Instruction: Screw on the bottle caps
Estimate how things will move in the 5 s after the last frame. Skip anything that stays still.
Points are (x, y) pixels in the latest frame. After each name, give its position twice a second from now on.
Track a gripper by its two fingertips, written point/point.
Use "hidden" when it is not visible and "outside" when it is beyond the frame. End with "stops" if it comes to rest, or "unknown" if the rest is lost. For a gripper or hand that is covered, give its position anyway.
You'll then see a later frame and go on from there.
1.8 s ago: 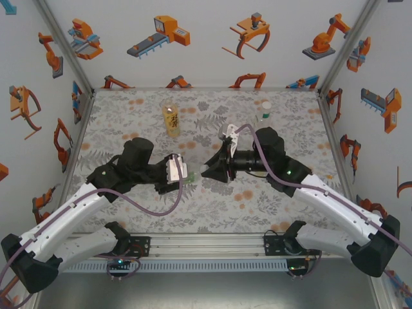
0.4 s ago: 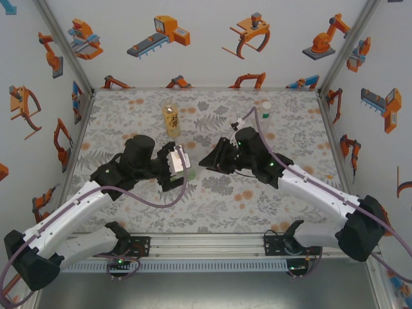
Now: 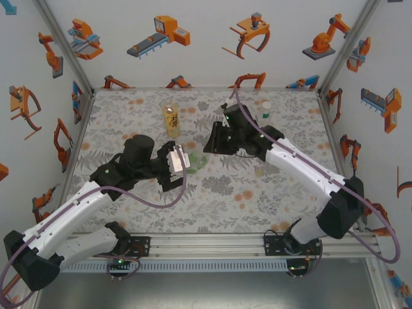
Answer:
green-label bottle: (196, 162) (218, 140) (232, 129) (235, 127) (236, 127) (235, 126) (234, 126) (234, 126) (234, 126) hidden hidden
robot's left gripper: (186, 155)/(191, 175) (184, 151)/(191, 173) (181, 147)/(189, 168) (178, 145)/(188, 166) (178, 145)/(188, 166) (178, 145)/(188, 166) (178, 145)/(188, 166) (178, 145)/(188, 166) (176, 144)/(187, 165) (172, 142)/(184, 164) (157, 136)/(174, 155)
robot's right gripper: (207, 138)/(214, 140) (219, 118)/(227, 117) (230, 108)/(238, 107) (233, 105)/(241, 104) (233, 106)/(241, 106) (233, 105)/(241, 105) (232, 105)/(241, 105) (231, 106)/(241, 105) (230, 102)/(241, 101) (221, 120)/(230, 116) (202, 138)/(210, 131)

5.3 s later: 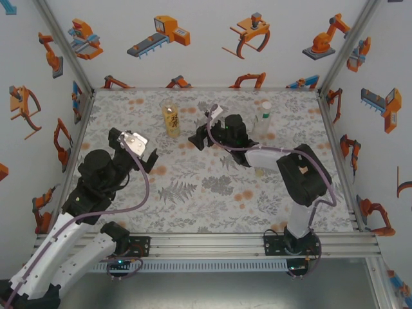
yellow-label bottle: (171, 118) (171, 118) (170, 118) (169, 117) (171, 117) (180, 122) (189, 127) (193, 131) (195, 134) (194, 135) (189, 132)
robot's left gripper: (133, 127)/(157, 142) (129, 125)/(154, 138) (129, 125)/(154, 138) (130, 124)/(155, 138) (132, 125)/(156, 138) (137, 125)/(160, 140) (155, 128)/(173, 145) (161, 128)/(177, 145) (170, 128)/(183, 149) (190, 129)/(199, 150) (196, 127)/(202, 141)
robot's right gripper: (189, 130)/(199, 121) (171, 114)/(184, 102) (163, 104)/(176, 94) (159, 106)/(170, 97) (159, 105)/(167, 99) (167, 108)/(175, 101) (177, 112)/(186, 104) (186, 114)/(195, 106) (188, 117)/(196, 109) (188, 115)/(192, 107) (187, 116)/(191, 107)

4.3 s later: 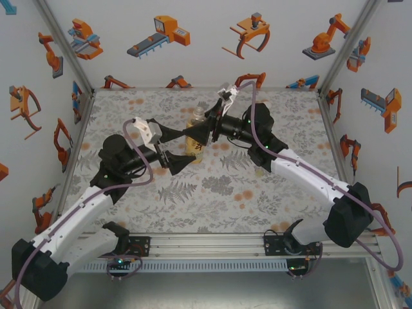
yellow-label bottle: (196, 136) (191, 133) (187, 130) (182, 126) (164, 117) (159, 118) stops
robot's left gripper: (182, 128)/(192, 150) (195, 127)/(202, 144) (196, 128)/(201, 141) (183, 123)/(191, 135) (162, 113)/(172, 122) (159, 115)/(169, 123) stops
robot's right gripper: (188, 118)/(193, 110) (187, 114)/(191, 105) (188, 117)/(191, 108) (196, 116)/(205, 105) (218, 118)/(231, 113) (246, 145)/(257, 146) (252, 159)/(262, 160) stops

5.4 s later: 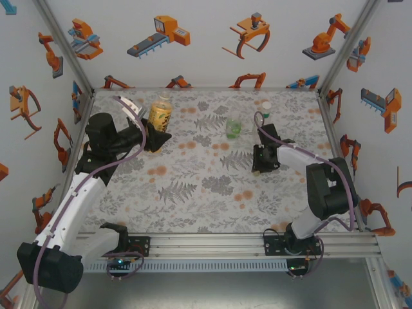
robot's right gripper: (253, 161)/(260, 162) (251, 161)/(260, 162) (249, 158)/(259, 160) (249, 160)/(259, 162) (250, 161)/(257, 162) (249, 160)/(252, 161) (247, 159)/(252, 162) (247, 158)/(255, 161) (244, 163)/(253, 164) stops

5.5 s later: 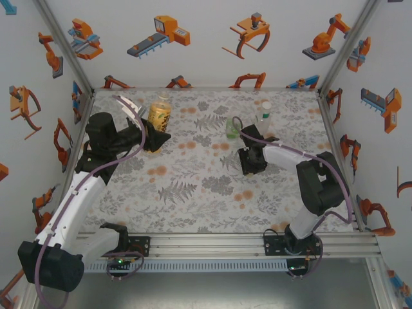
yellow-label bottle: (158, 121) (162, 124) (165, 127) (176, 145) (189, 167) (192, 173) (193, 175) (193, 176) stops
yellow bottle cap: (248, 174) (246, 172) (244, 171) (236, 164) (227, 156) (226, 165) (224, 170) (222, 172) (221, 173) stops
robot's left gripper: (159, 118)/(168, 125) (159, 118)/(168, 126) (164, 122)/(172, 129) (183, 137)/(189, 148) (193, 160)/(196, 172) (197, 169)/(197, 183) (198, 171)/(197, 186) stops
robot's right gripper: (243, 165)/(251, 164) (241, 165)/(249, 164) (239, 164)/(246, 163) (226, 143)/(232, 141) (224, 151)/(227, 144) (226, 165)/(226, 156) (225, 173)/(224, 163) (223, 173)/(222, 163) (222, 174)/(221, 165) stops

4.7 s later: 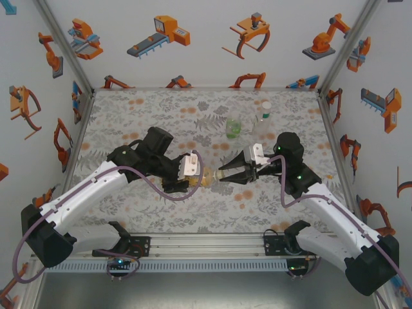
yellow-label bottle: (192, 178) (192, 179) (191, 179) (189, 178) (188, 174) (190, 172) (195, 170) (212, 171) (222, 172) (224, 171) (223, 162)
yellow bottle cap: (220, 174) (219, 175) (219, 176) (218, 173) (216, 168) (217, 166) (221, 164) (234, 166) (241, 167) (241, 166) (243, 152)
robot's left gripper: (196, 173)/(195, 187) (196, 174)/(195, 188) (196, 175)/(195, 189) (194, 174)/(194, 188) (191, 166)/(192, 180) (189, 166)/(191, 180) (200, 165)/(202, 179) (222, 165)/(223, 178) (229, 167)/(232, 179) (234, 165)/(237, 178) (221, 151)/(228, 162)
robot's right gripper: (221, 176)/(220, 166) (221, 178)/(219, 167) (222, 179)/(220, 169) (219, 174)/(218, 164) (218, 153)/(220, 153) (217, 153)/(220, 158) (222, 149)/(227, 154) (235, 151)/(242, 155) (241, 152)/(249, 155) (240, 154)/(248, 157) (242, 152)/(250, 155)

